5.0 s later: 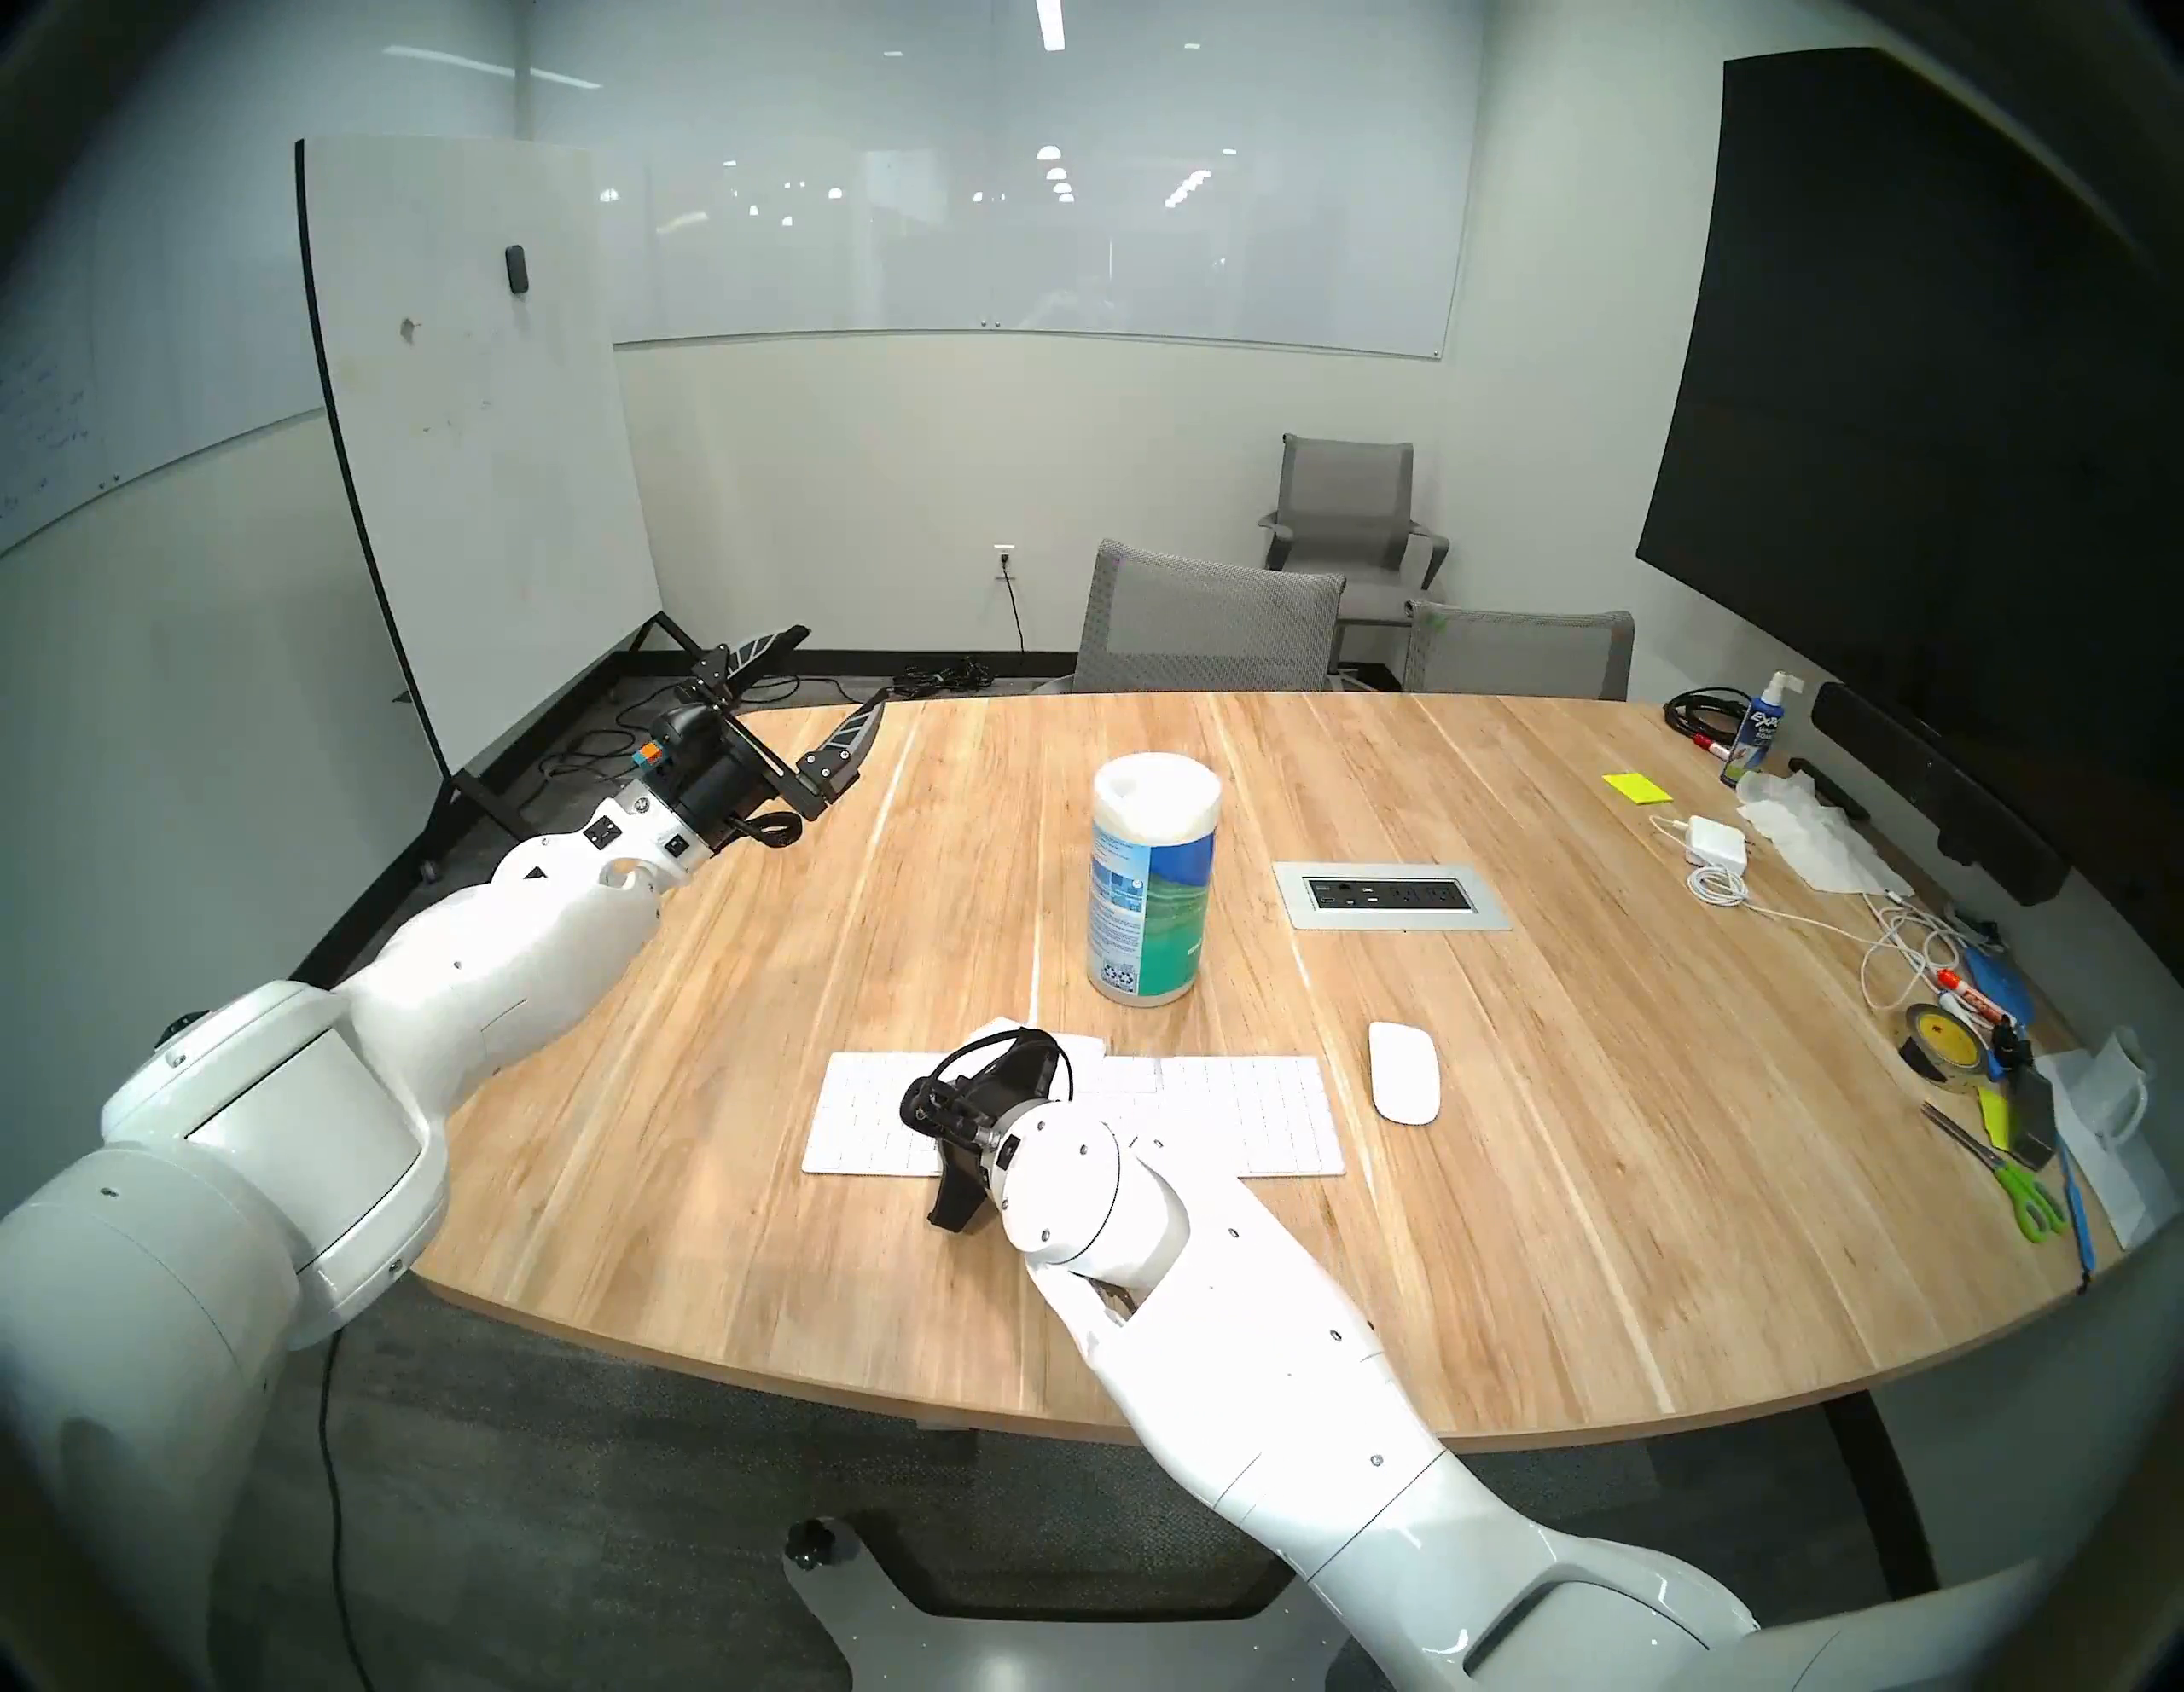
white disinfecting wipe: [1017, 1071] [985, 1073] [951, 1073] [919, 1069] [908, 1073] [897, 1078] [891, 1088] [921, 1095] [969, 1100] [1017, 1105] [1082, 1111]
robot's right gripper: [942, 1093]/[941, 1096] [906, 1098]/[904, 1101] [877, 1084]/[875, 1087] [840, 1063]/[838, 1066] [825, 1083]/[823, 1086] [840, 1128]/[838, 1132] [869, 1161]/[867, 1165] [938, 1159]/[936, 1163] [1013, 1148]/[1012, 1151] [1078, 1153]/[1076, 1156] [1135, 1155]/[1134, 1158]

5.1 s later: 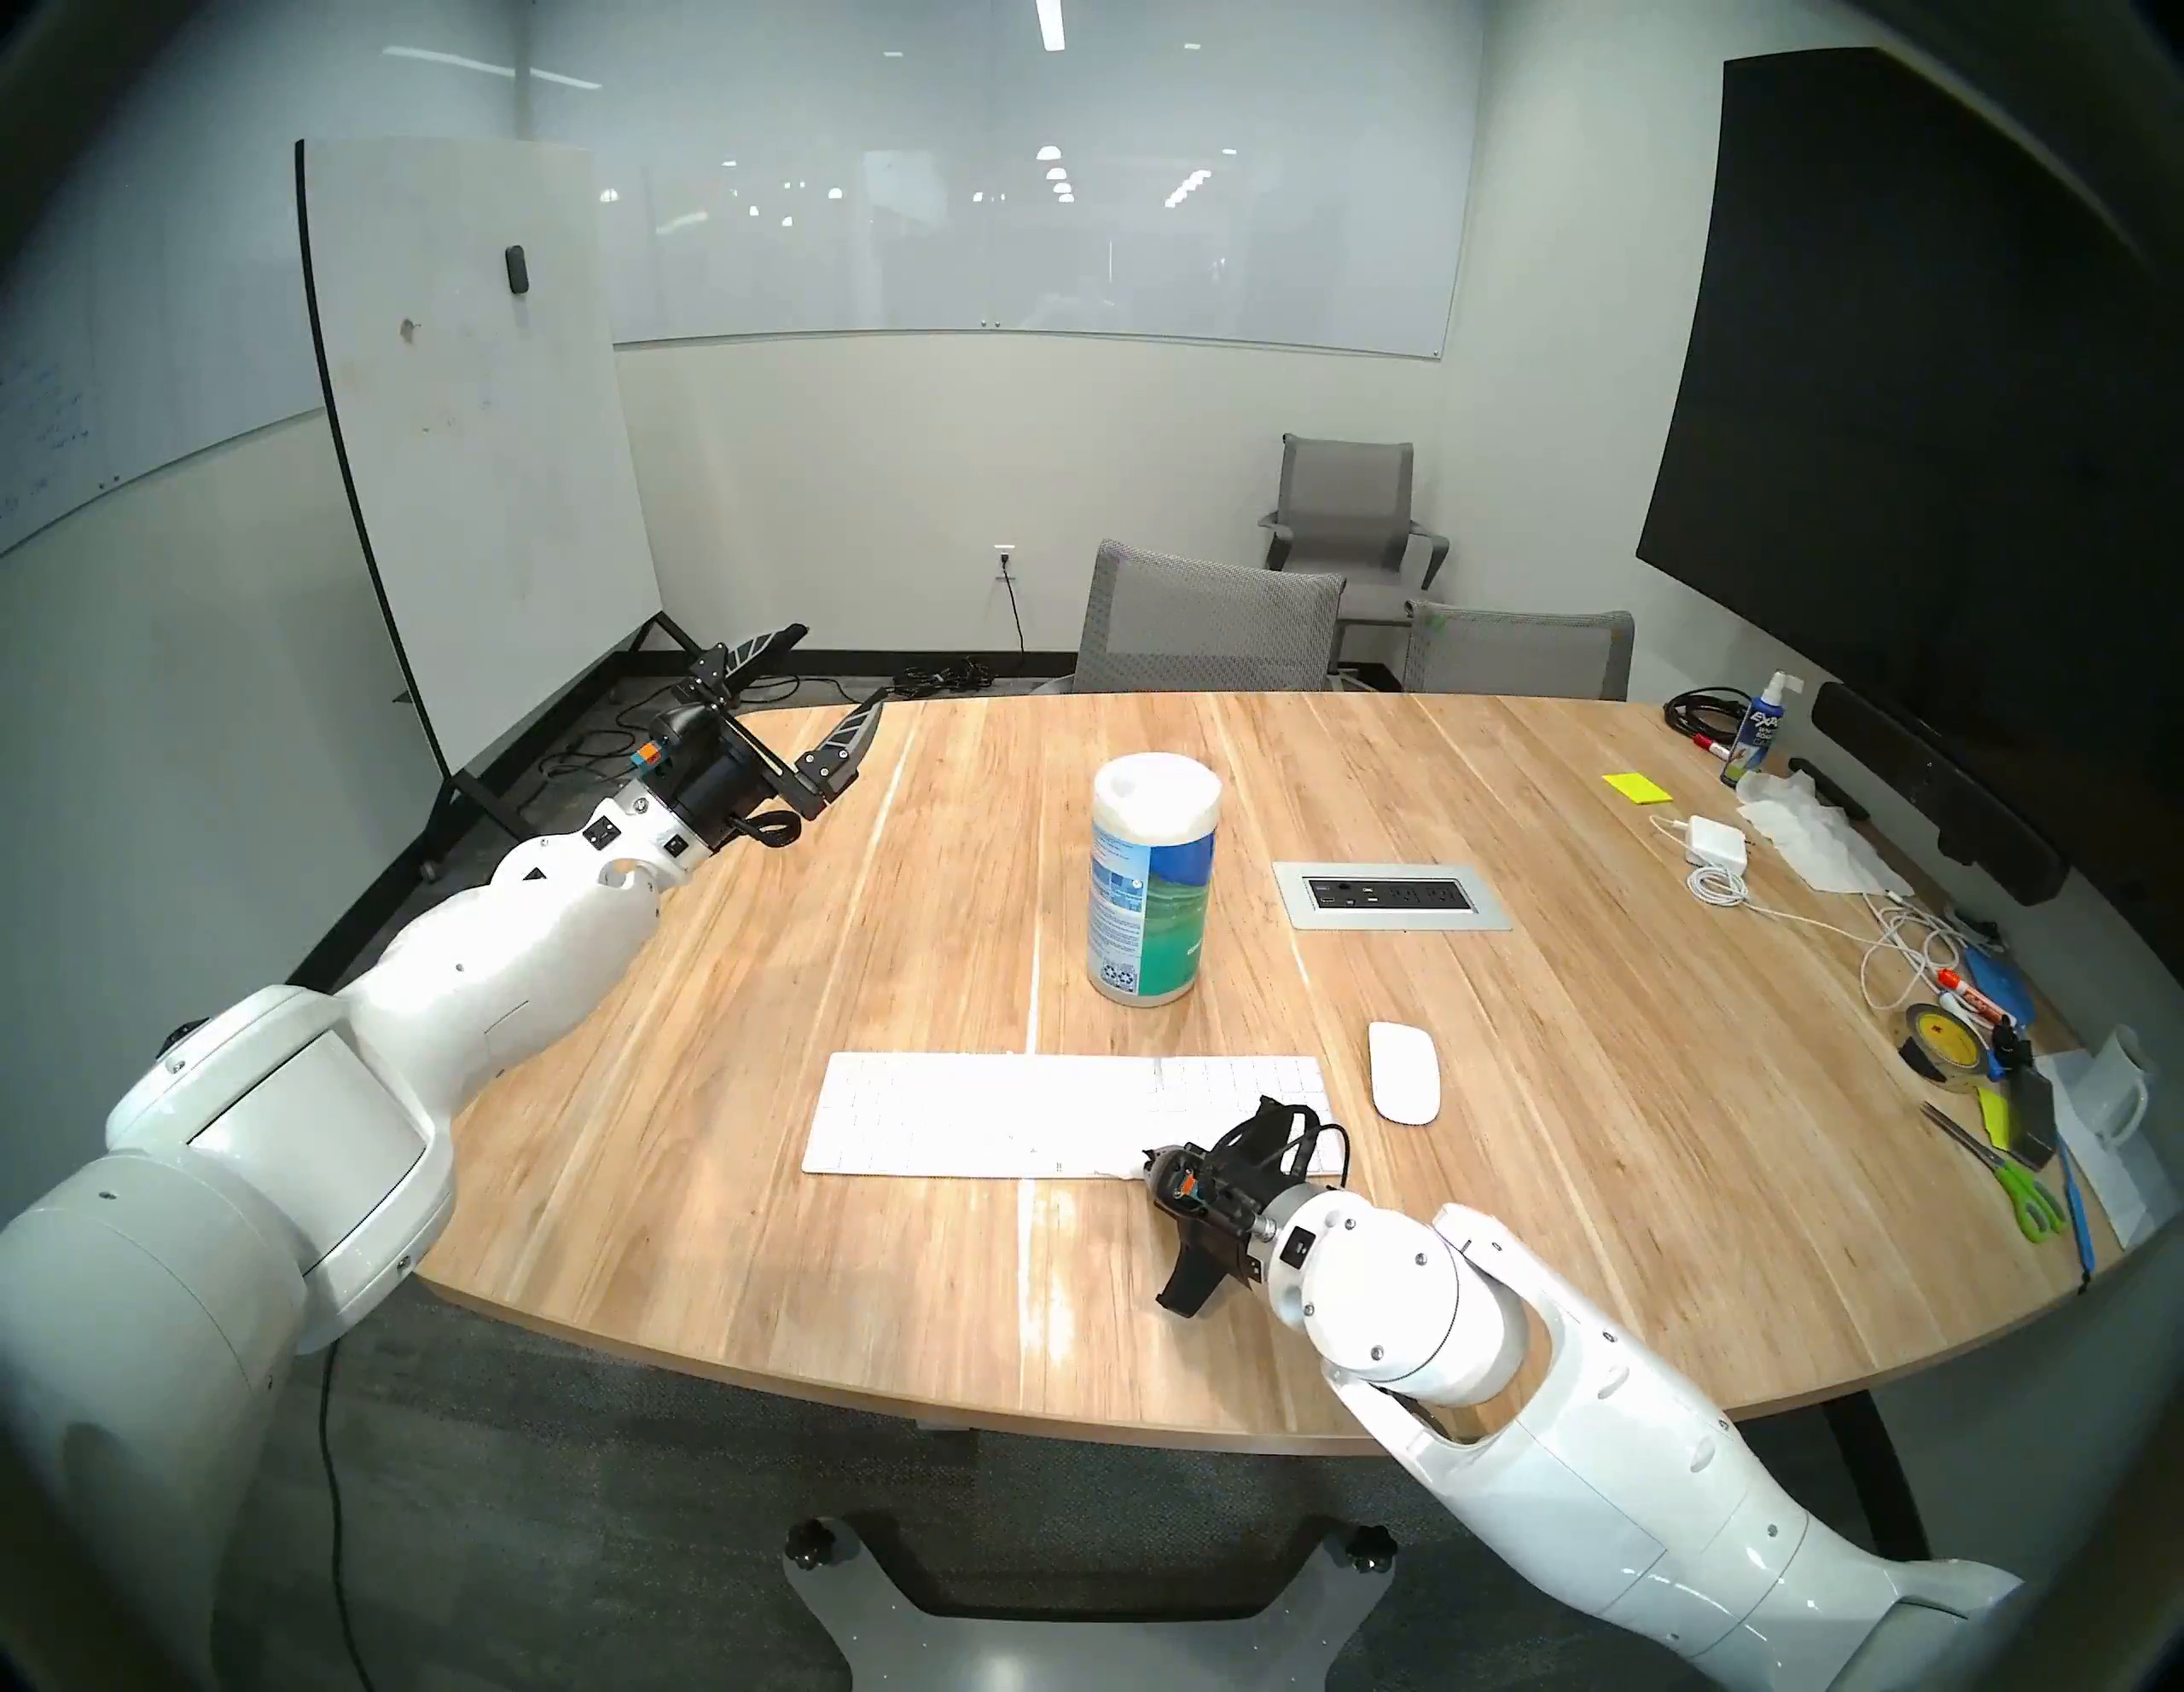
white disinfecting wipe: [1095, 1112] [1183, 1124] [1225, 1131] [1240, 1135] [1272, 1139] [1259, 1128] [1235, 1116] [1199, 1108] [1151, 1099] [1095, 1094] [1051, 1088]
robot's right gripper: [1151, 1155]/[1149, 1158] [1243, 1158]/[1241, 1161] [1294, 1166]/[1292, 1169] [1312, 1170]/[1310, 1173] [1348, 1162]/[1346, 1165] [1334, 1153]/[1331, 1156] [1312, 1140]/[1309, 1143] [1262, 1144]/[1259, 1147] [1218, 1133]/[1216, 1135] [1145, 1136]/[1142, 1139] [1073, 1136]/[1071, 1139]

